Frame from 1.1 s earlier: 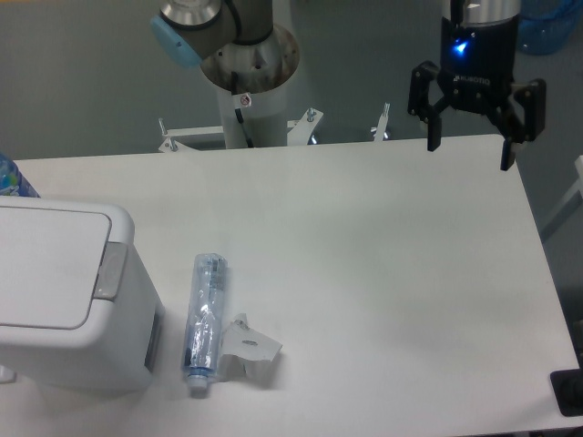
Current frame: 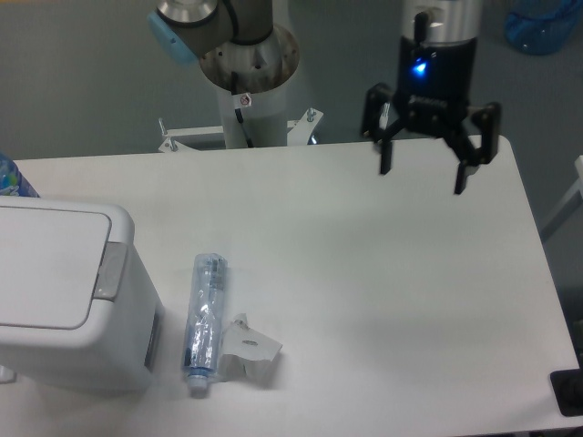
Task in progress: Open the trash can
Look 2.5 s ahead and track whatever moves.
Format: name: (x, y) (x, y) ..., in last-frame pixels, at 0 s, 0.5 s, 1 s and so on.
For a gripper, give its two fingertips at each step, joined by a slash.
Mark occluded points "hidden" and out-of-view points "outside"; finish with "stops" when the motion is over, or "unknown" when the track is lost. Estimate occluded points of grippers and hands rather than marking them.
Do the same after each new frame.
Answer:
gripper: (453, 188)/(385, 170) (359, 227)/(288, 210) (251, 264)/(179, 246) (206, 280)/(133, 266) (183, 292)/(110, 278) (185, 295)/(113, 281)

